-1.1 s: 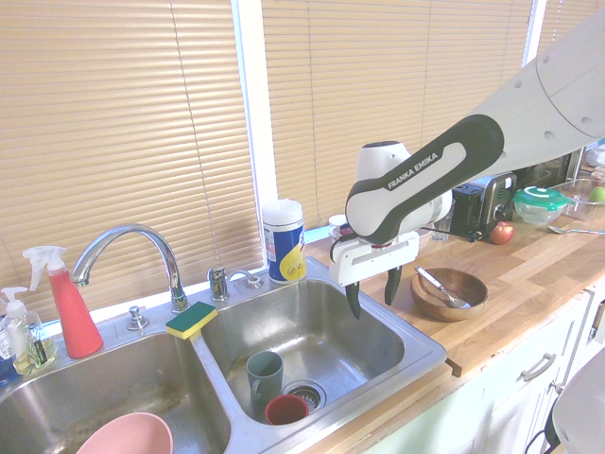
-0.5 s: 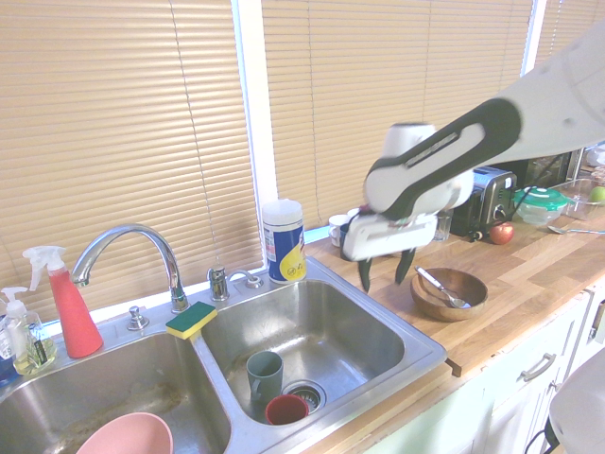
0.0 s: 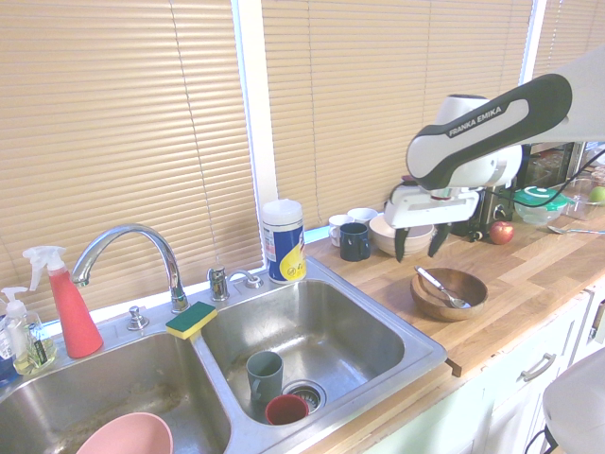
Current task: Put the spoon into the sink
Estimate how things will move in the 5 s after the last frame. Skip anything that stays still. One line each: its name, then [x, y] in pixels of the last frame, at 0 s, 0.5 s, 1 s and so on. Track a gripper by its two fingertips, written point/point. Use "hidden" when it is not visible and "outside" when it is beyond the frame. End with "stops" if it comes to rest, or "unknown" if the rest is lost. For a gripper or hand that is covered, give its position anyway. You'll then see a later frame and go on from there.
metal spoon: [443, 288] [443, 288] [443, 288] [443, 288] [443, 289] [441, 292] [441, 286] [441, 264] [390, 259] [347, 285] [313, 319]
robot gripper: [399, 261]/[431, 256] [411, 276]/[438, 267] [420, 287]/[443, 276] [421, 289]/[440, 279] [423, 291]/[436, 284] [426, 292]/[432, 288] [427, 284]/[433, 281] [423, 259]/[428, 256] [371, 251]/[377, 248] [331, 278]/[337, 274] [298, 315]/[304, 310]

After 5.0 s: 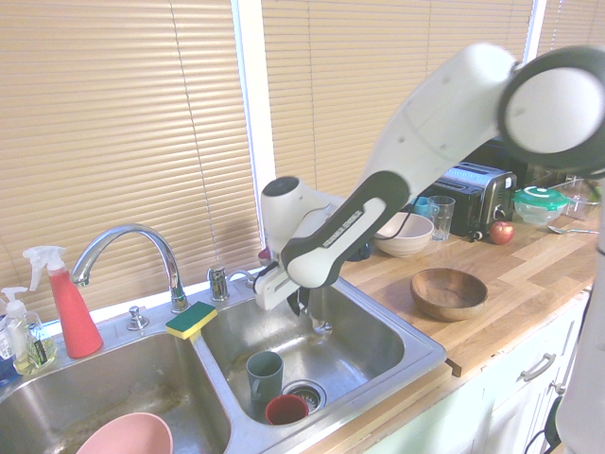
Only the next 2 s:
metal spoon: [313, 319] [304, 350] [309, 364] stops
robot gripper: [298, 315]/[304, 310] [292, 348]/[298, 343] [299, 363]/[305, 358] [300, 366]/[306, 361] [300, 369]/[307, 363]

